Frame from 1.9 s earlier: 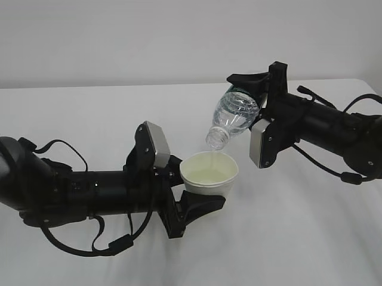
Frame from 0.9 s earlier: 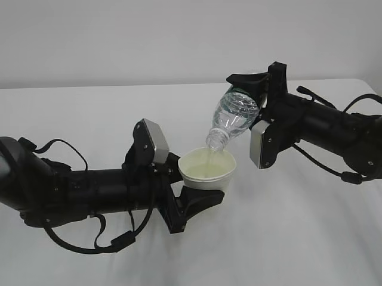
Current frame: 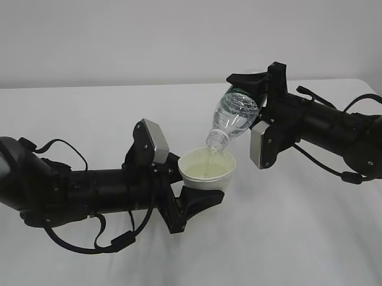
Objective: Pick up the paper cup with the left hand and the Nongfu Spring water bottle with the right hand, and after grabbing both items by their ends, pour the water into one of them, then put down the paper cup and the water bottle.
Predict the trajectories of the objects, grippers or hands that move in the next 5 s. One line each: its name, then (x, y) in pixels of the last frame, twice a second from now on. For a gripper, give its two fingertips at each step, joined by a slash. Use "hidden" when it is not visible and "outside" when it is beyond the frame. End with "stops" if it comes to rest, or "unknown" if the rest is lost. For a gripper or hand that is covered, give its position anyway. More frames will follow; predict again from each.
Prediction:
clear plastic water bottle: (238, 109) (238, 109) (238, 109) (238, 108) (239, 107) (239, 106) (242, 102) (245, 98) (248, 93) (251, 88) (254, 83)
robot's right gripper: (232, 102)/(232, 80) (232, 101)/(232, 79) (232, 101)/(232, 79) (232, 100)/(232, 79) (231, 101)/(232, 78) (231, 101)/(233, 78) (230, 102)/(234, 77) (229, 102)/(236, 76) (231, 99)/(241, 73) (232, 95)/(245, 71) (232, 94)/(247, 71)

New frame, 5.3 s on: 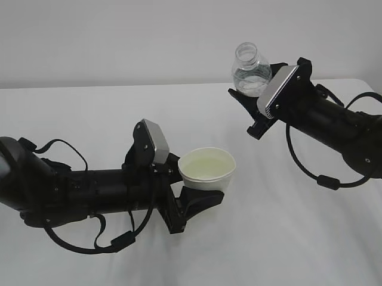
clear plastic water bottle: (255, 80) (257, 77) (260, 73) (268, 66) (286, 59) (298, 57) (306, 62) (310, 71) (309, 78) (305, 92) (303, 97)
robot's right gripper: (234, 91)/(250, 70) (234, 90)/(251, 71) (234, 89)/(251, 71) (242, 81)/(262, 66) (262, 72)/(284, 60) (277, 71)/(301, 60) (283, 79)/(307, 72) (287, 87)/(311, 82) (286, 96)/(309, 91) (283, 111)/(305, 108) (281, 114)/(302, 111)

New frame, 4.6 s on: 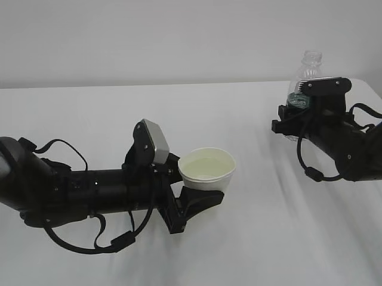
white paper cup: (206, 178) (206, 178) (203, 172) (195, 160) (185, 149) (173, 135) (140, 119) (105, 108) (78, 102) (52, 98) (29, 98)
robot's left gripper: (204, 171)/(216, 191) (204, 171)/(216, 191) (202, 168)/(215, 187) (187, 154)/(203, 169) (179, 144)/(197, 156) (166, 132)/(184, 142) (134, 118)/(152, 125) (100, 110)/(120, 115) (71, 105)/(92, 107) (45, 103)/(67, 104) (21, 103)/(44, 102)

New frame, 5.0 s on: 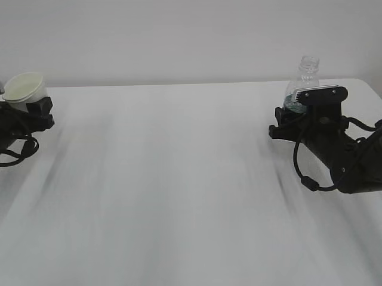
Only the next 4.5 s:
white paper cup: (28, 97) (35, 116) (38, 125) stops
clear plastic water bottle: (300, 101) (300, 101) (300, 102) (300, 102) (300, 102) (300, 102) (300, 102) (300, 103) (301, 107) (300, 110)
robot's left gripper: (22, 103)/(44, 102) (28, 122)/(50, 121) (30, 130)/(52, 130) (25, 129)/(56, 128) (18, 134)/(51, 132) (19, 143)/(52, 142) (33, 123)/(65, 125) (44, 106)/(75, 110) (58, 108)/(87, 112) (58, 108)/(87, 112)

